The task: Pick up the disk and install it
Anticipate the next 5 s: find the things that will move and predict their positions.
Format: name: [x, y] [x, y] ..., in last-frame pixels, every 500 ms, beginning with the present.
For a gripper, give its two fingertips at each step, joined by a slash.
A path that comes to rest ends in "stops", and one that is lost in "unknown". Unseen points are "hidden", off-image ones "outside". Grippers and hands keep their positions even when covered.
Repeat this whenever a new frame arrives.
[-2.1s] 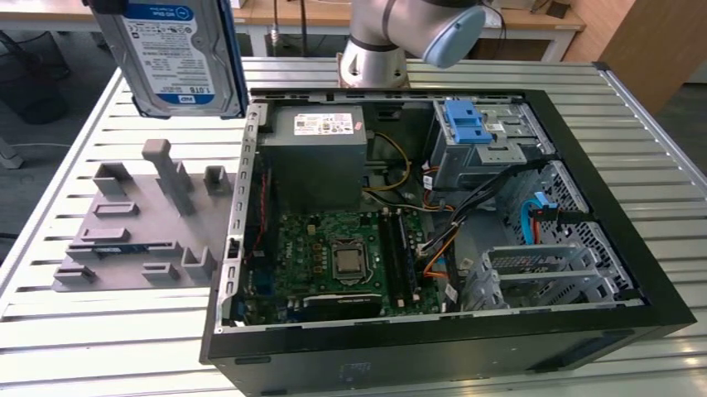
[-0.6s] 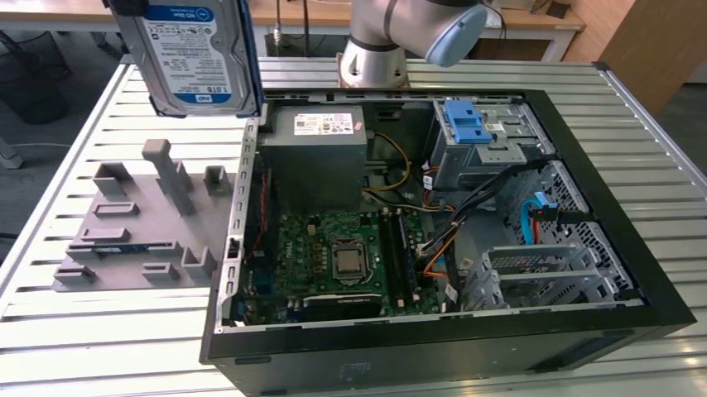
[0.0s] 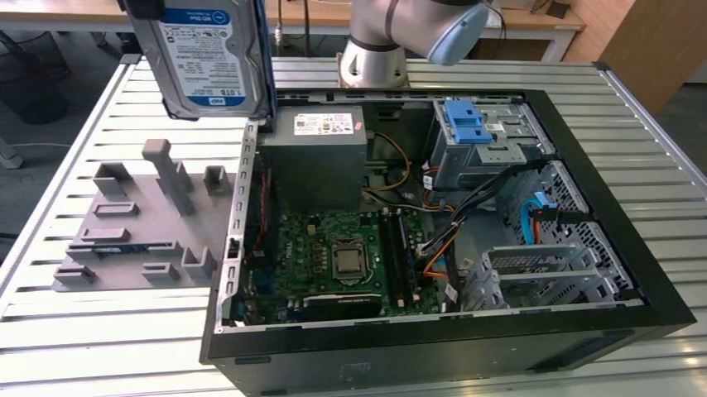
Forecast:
hard disk in blue caddy: [205, 45] [220, 48] [234, 51] [250, 54] [266, 57] [283, 60] [299, 63] [318, 65] [336, 67] [354, 70] [373, 72]
gripper: [162, 2]/[153, 18] [178, 5]/[170, 21] [193, 7]/[186, 24] [209, 10]/[203, 26] [226, 13]/[220, 29] [243, 15]/[238, 32] [261, 18]/[257, 34] [279, 20]/[277, 37] [298, 22]/[296, 39] [317, 24]/[316, 42] [335, 26]/[336, 44]

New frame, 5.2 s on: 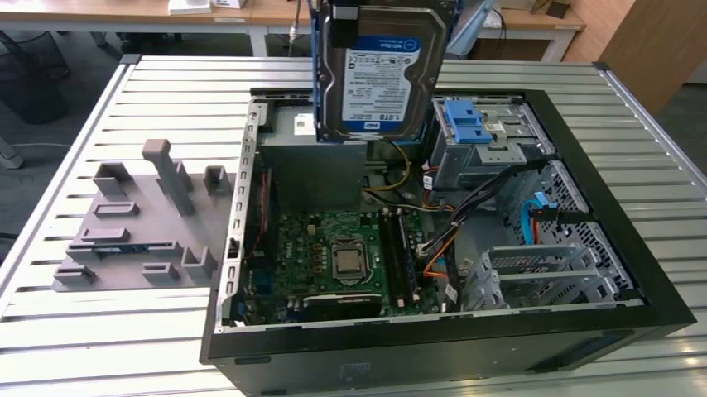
hard disk in blue caddy: [380, 73] [396, 74] [413, 76] [416, 76] [418, 76] [419, 78] [420, 81] [423, 91] [425, 96] [427, 102] [428, 112]
gripper: [342, 27]/[343, 45] [359, 29]/[361, 47] [378, 30]/[381, 48] [380, 31]/[384, 48] [382, 31]/[385, 48] [382, 31]/[385, 49] [382, 35]/[386, 53] [385, 45]/[388, 64] [387, 51]/[391, 71] [388, 56]/[392, 76] [389, 65]/[393, 86]

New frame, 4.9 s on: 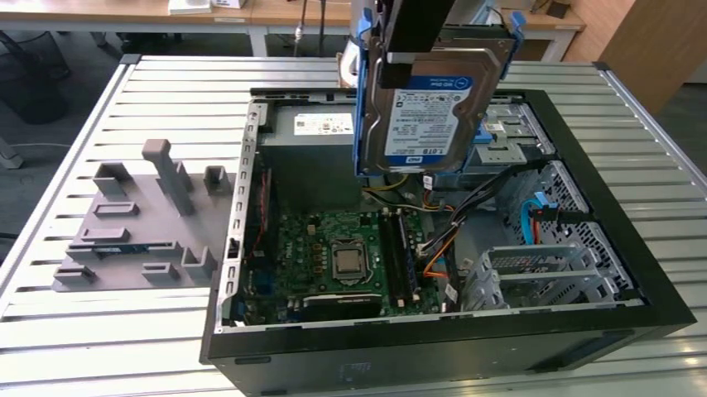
hard disk in blue caddy: [428, 110] [430, 117] [432, 124] [433, 131] [440, 134] [444, 141] [446, 149] [449, 155] [452, 161] [456, 167] [460, 172]
gripper: [389, 64]/[393, 84] [390, 71]/[394, 92] [392, 79]/[396, 101] [393, 85]/[397, 107] [401, 87]/[406, 110] [405, 93]/[410, 116] [406, 103]/[411, 127] [407, 110]/[413, 135] [408, 117]/[414, 142] [413, 123]/[419, 148] [425, 125]/[431, 150]

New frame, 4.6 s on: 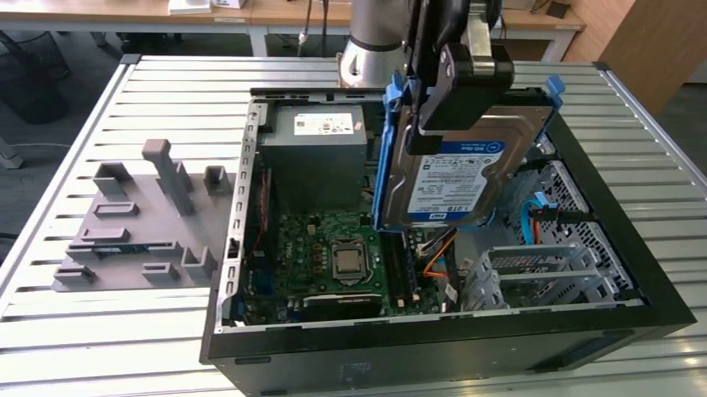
hard disk in blue caddy: [456, 169] [461, 173] [467, 177] [472, 181] [477, 185] [482, 191] [487, 197] [494, 200] [502, 203] [511, 204] [518, 205]
gripper: [416, 123]/[421, 148] [427, 126]/[433, 151] [430, 131]/[437, 157] [433, 137]/[439, 163] [440, 141]/[447, 167] [443, 149]/[450, 175] [448, 153]/[456, 180] [456, 157]/[464, 184] [465, 160]/[474, 186] [477, 161]/[486, 188] [483, 162]/[492, 188]

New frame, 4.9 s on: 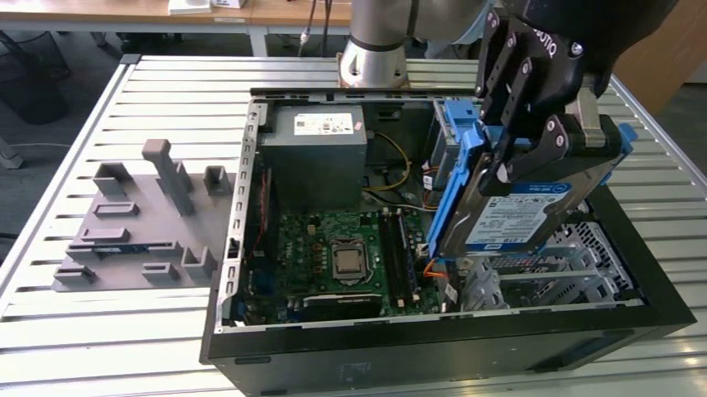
hard disk in blue caddy: [518, 205] [519, 207] [520, 208] [524, 209] [535, 209] [547, 209] [554, 208] [560, 209] [565, 210] [570, 210] [571, 210]
gripper: [483, 162]/[492, 188] [483, 162]/[492, 188] [484, 164]/[493, 190] [487, 166]/[497, 193] [501, 166]/[512, 193] [513, 167]/[524, 193] [522, 167]/[534, 193] [528, 167]/[540, 193] [536, 167]/[548, 193] [542, 167]/[554, 194] [542, 167]/[554, 194]

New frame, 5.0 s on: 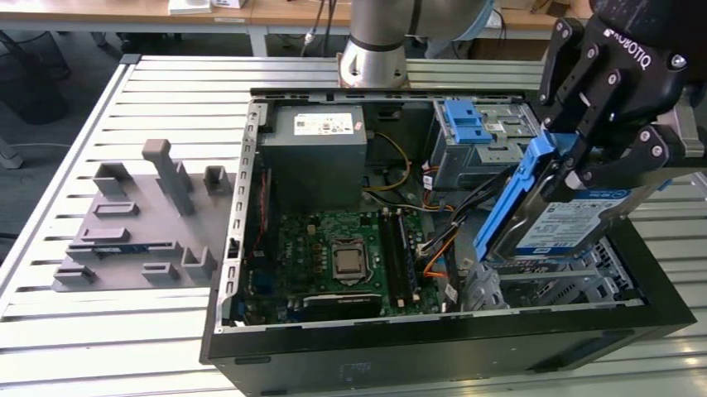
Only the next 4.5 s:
hard disk in blue caddy: [571, 210] [573, 210] [578, 211] [583, 213] [585, 214] [587, 216] stops
gripper: [542, 167]/[554, 194] [543, 168]/[556, 194] [548, 170]/[561, 196] [555, 172]/[568, 198] [557, 174]/[571, 200] [562, 176]/[575, 202] stops

